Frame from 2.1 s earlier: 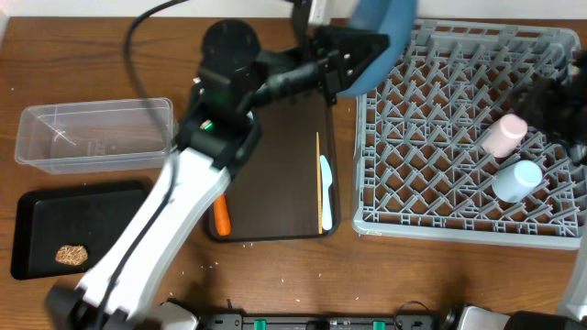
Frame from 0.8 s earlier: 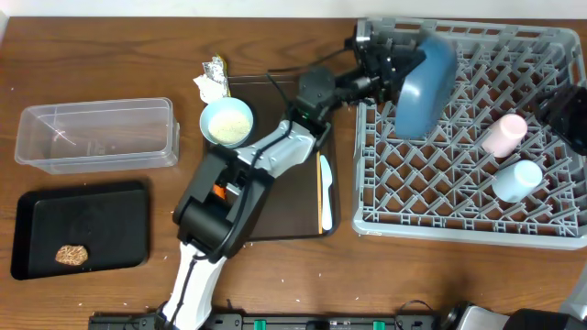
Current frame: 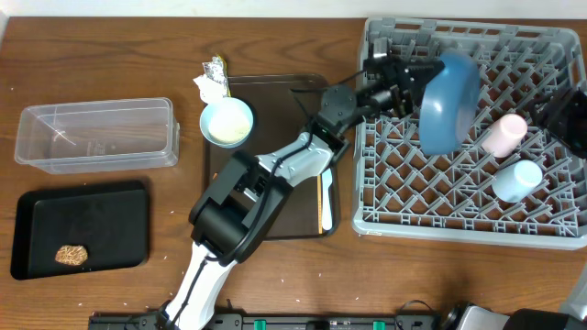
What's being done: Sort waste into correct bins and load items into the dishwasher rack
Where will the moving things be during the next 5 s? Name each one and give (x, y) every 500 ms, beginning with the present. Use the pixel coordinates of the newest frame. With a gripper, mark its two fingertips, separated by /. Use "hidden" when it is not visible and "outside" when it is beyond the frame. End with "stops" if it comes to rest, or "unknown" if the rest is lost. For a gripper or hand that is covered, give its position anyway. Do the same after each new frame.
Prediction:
large blue plate: (449, 102) (452, 105) (445, 114) (442, 119) stops
robot's left gripper: (444, 62)/(444, 62) (446, 65)/(446, 64) (436, 74)/(435, 72) (421, 74)/(415, 43) (368, 46)/(382, 15) (243, 68)/(293, 65) (209, 92)/(264, 98) (208, 97)/(262, 103) (204, 115)/(257, 120) (195, 132)/(244, 133) (198, 149)/(245, 147)
robot's right gripper: (533, 104)/(555, 121) (532, 106)/(554, 122) (532, 106)/(554, 123) (533, 104)/(555, 121) (531, 103)/(554, 120) (483, 91)/(507, 102) (419, 97)/(448, 98) (385, 106)/(413, 104) (356, 116)/(385, 108) (338, 128)/(354, 123) (304, 161)/(314, 159)

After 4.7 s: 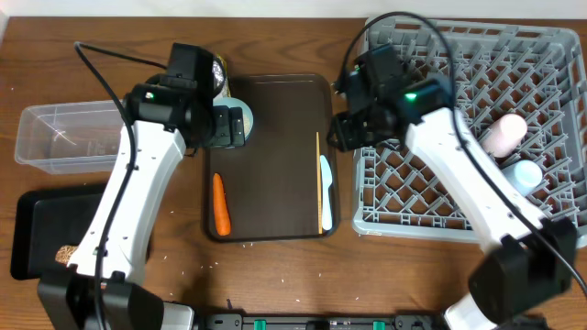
wooden chopstick: (318, 182) (318, 182) (318, 182) (316, 182) (313, 182) (310, 182) (307, 163) (341, 149) (374, 141) (367, 147) (367, 147)
robot's left gripper: (190, 137)/(238, 134) (195, 148)/(241, 145) (193, 148)/(239, 145) (194, 145)/(240, 142) stops
robot's right gripper: (328, 140)/(343, 136) (294, 176)/(304, 174) (305, 186)/(316, 186) (307, 184)/(321, 184) (307, 186)/(316, 187) (310, 185)/(310, 185) (306, 165)/(306, 165) (357, 135)/(357, 135) (374, 141)/(374, 141) (352, 139)/(365, 139) (311, 179)/(324, 177)

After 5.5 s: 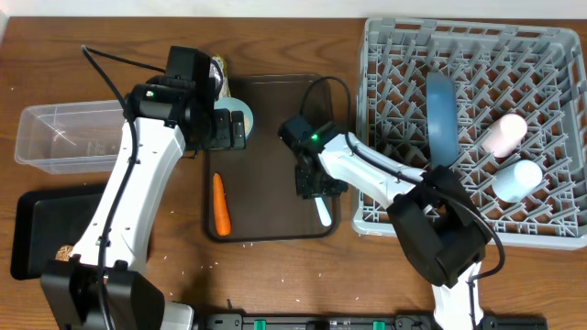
large blue plate: (442, 120) (442, 120) (442, 120) (442, 120) (442, 120) (447, 121) (461, 124) stops
light blue plastic knife: (316, 190) (316, 188) (331, 159) (346, 135) (350, 128) stops
grey dishwasher rack: (471, 132) (471, 132) (471, 132) (471, 132) (471, 132) (479, 132) (489, 131) stops
pink cup: (504, 136) (504, 136) (504, 136) (504, 136) (504, 136) (512, 134) (523, 132) stops
light blue cup: (517, 181) (517, 181) (517, 181) (517, 181) (517, 181) (527, 179) (541, 176) stops
robot's right gripper: (311, 194)/(325, 193) (315, 192)/(317, 192) (321, 161)/(323, 161) (368, 137)/(372, 137) (337, 137)/(348, 136) (354, 152)/(363, 152) (349, 135)/(361, 135) (344, 129)/(356, 131) (345, 129)/(356, 131) (340, 137)/(351, 138) (349, 134)/(354, 135)

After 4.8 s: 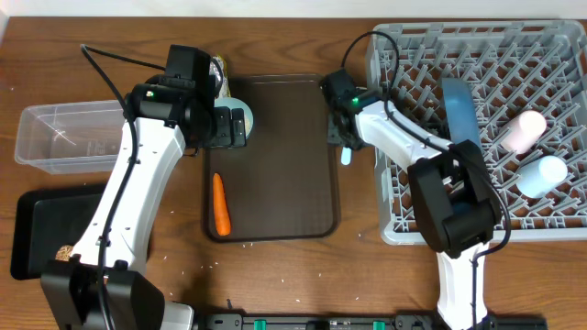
light blue plastic knife: (349, 129) (349, 127) (345, 128) (347, 128) (348, 128) (347, 129) (347, 129) (344, 127) (340, 123) stops
robot's right gripper: (344, 136)/(354, 136) (350, 134)/(350, 134) (347, 127)/(347, 127) (343, 116)/(352, 115) (340, 130)/(351, 128) (334, 117)/(351, 113) (336, 111)/(340, 110) (340, 117)/(341, 117) (339, 118)/(348, 115) (340, 123)/(349, 123) (338, 124)/(345, 125)

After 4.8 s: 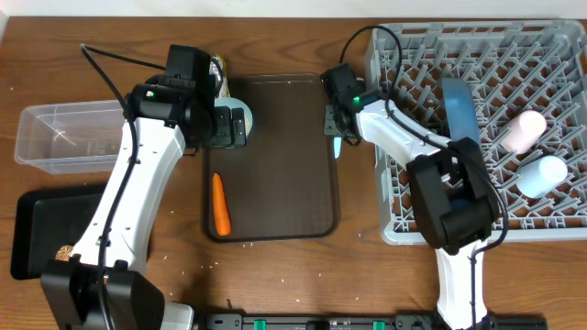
large blue plate: (461, 124) (461, 124) (461, 124) (461, 124) (461, 124) (453, 125) (426, 129) (410, 133) (400, 136) stops
wooden chopstick: hidden hidden hidden hidden hidden (381, 155) (361, 152) stops
light blue plastic knife: (339, 123) (342, 124) (348, 111) (378, 115) (394, 139) (390, 142) (371, 139) stops
orange carrot: (221, 204) (221, 204) (221, 204) (221, 204) (221, 204) (221, 204) (221, 204) (221, 204) (222, 204) (199, 207) (139, 214)
grey dishwasher rack: (489, 131) (489, 131) (489, 131) (489, 131) (489, 131) (483, 131) (464, 133) stops
pink cup: (523, 132) (523, 132) (523, 132) (523, 132) (523, 132) (517, 133) (498, 137) stops
light blue cup: (541, 176) (541, 176) (541, 176) (541, 176) (541, 176) (535, 177) (512, 182) stops
robot's left gripper: (194, 137)/(239, 134) (194, 137)/(239, 134) (194, 137)/(239, 134) (194, 137)/(240, 134) (194, 137)/(239, 134) (192, 141)/(238, 138) (176, 157)/(223, 152) (206, 208)/(236, 201) (213, 209)/(236, 204) (212, 215)/(220, 213) (119, 202)/(126, 194)
robot's right gripper: (337, 125)/(347, 126) (342, 125)/(343, 125) (346, 111)/(347, 111) (379, 114)/(380, 114) (382, 121)/(397, 121) (380, 129)/(380, 129) (359, 121)/(371, 119) (338, 100)/(357, 95) (341, 104)/(357, 101) stops

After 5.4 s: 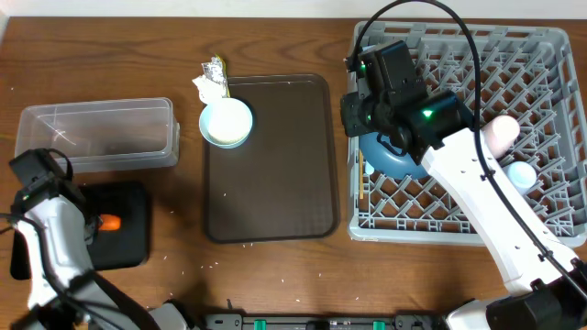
small blue bowl of rice: (227, 122) (227, 122) (227, 122) (227, 122) (225, 123) (224, 125) (225, 128) (226, 131) (208, 146) (150, 178) (105, 194)
robot's left gripper: (86, 225)/(88, 217) (78, 232)/(93, 193) (182, 125)/(212, 123) (236, 94)/(261, 100) (241, 112)/(257, 117) (245, 123)/(253, 126) (247, 128)/(248, 128) (248, 120)/(249, 120) (234, 140)/(235, 140) (147, 158)/(148, 158) (95, 171)/(96, 170)
robot's right gripper: (343, 109)/(358, 105) (343, 109)/(359, 105) (342, 109)/(359, 106) (344, 117)/(364, 116) stops

